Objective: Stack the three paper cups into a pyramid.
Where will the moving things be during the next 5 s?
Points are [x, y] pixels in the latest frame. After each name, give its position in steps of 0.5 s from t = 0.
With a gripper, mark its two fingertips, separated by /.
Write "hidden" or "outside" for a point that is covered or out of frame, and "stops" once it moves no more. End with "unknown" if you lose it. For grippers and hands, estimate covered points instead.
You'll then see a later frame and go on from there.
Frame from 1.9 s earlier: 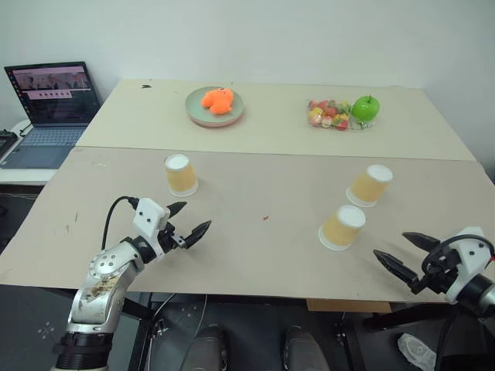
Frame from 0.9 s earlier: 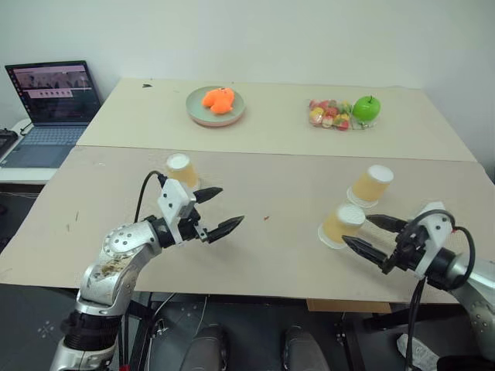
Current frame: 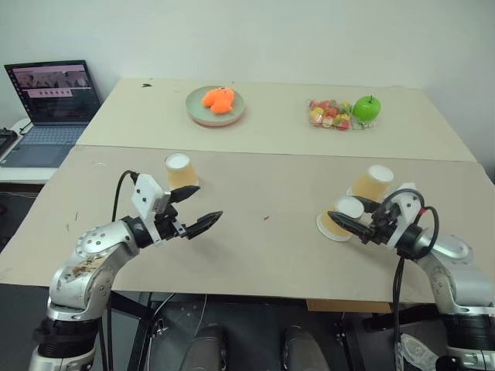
yellow paper cup: [340, 219] [277, 206] [231, 202] [230, 209] stops
yellow paper cup: [369, 185] [365, 183] [364, 183] [364, 183] [364, 183] [364, 183] [364, 183] [364, 183] [362, 184] [323, 197] [278, 211]
left gripper: [200, 187]/[223, 211] [173, 193]/[198, 210] [176, 194]/[203, 214] [183, 184]/[209, 206] [219, 159]/[239, 189] [245, 165]/[261, 199] [243, 163]/[259, 197] [237, 162]/[255, 194] [231, 160]/[252, 191] [216, 161]/[238, 189] [203, 162]/[226, 188]
right gripper: [348, 198]/[327, 212] [283, 182]/[267, 203] [232, 179]/[220, 202] [244, 180]/[233, 205] [319, 160]/[305, 176] [411, 185]/[379, 193] [401, 179]/[372, 185] [389, 174]/[362, 179] [377, 167]/[355, 172] [330, 175]/[315, 187] [278, 186]/[269, 206]

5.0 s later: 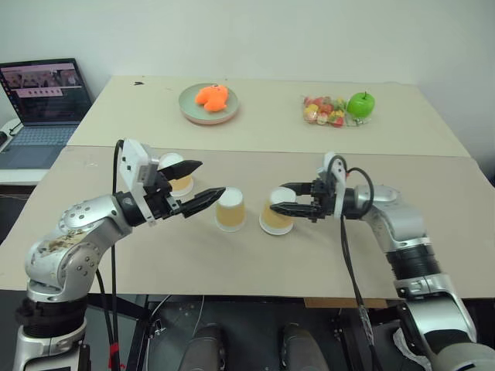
yellow paper cup: [278, 211] [263, 206] [258, 207] [258, 209] stops
left gripper: [203, 162]/[226, 188] [203, 160]/[227, 185] [203, 159]/[227, 183] [203, 158]/[227, 182] [168, 146]/[196, 158] [125, 156]/[156, 160] [133, 156]/[163, 162] [149, 154]/[176, 161] [159, 154]/[184, 163] [169, 155]/[193, 165] [175, 155]/[195, 164]
right gripper: [278, 186]/[269, 206] [262, 182]/[254, 202] [258, 184]/[249, 205] [260, 186]/[248, 213] [289, 184]/[280, 207] [310, 180]/[301, 201] [311, 177]/[300, 201] [324, 158]/[307, 180] [326, 158]/[309, 180] [328, 158]/[311, 179] [330, 158]/[312, 179]

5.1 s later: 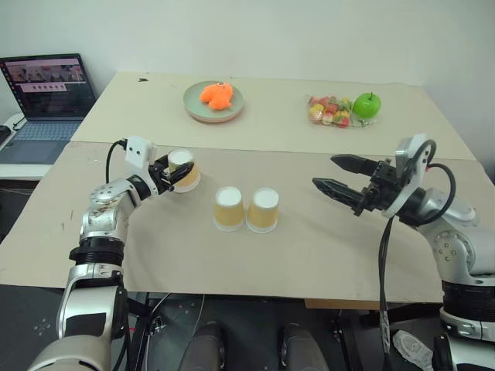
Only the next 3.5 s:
yellow paper cup: [184, 170] [214, 128] [241, 165] [246, 176] [247, 183] [247, 187] [247, 185] [254, 185]
left gripper: [176, 155]/[194, 162] [207, 107]/[224, 124] [238, 141]/[249, 165] [244, 154]/[254, 176] [240, 123]/[251, 144] [217, 85]/[229, 101] [145, 128]/[164, 128] [121, 182]/[149, 177]
right gripper: [330, 158]/[312, 179] [328, 161]/[311, 184] [333, 172]/[315, 198] [335, 170]/[316, 195] [338, 168]/[318, 192] [340, 164]/[320, 188] [347, 165]/[326, 186] [391, 178]/[360, 183]

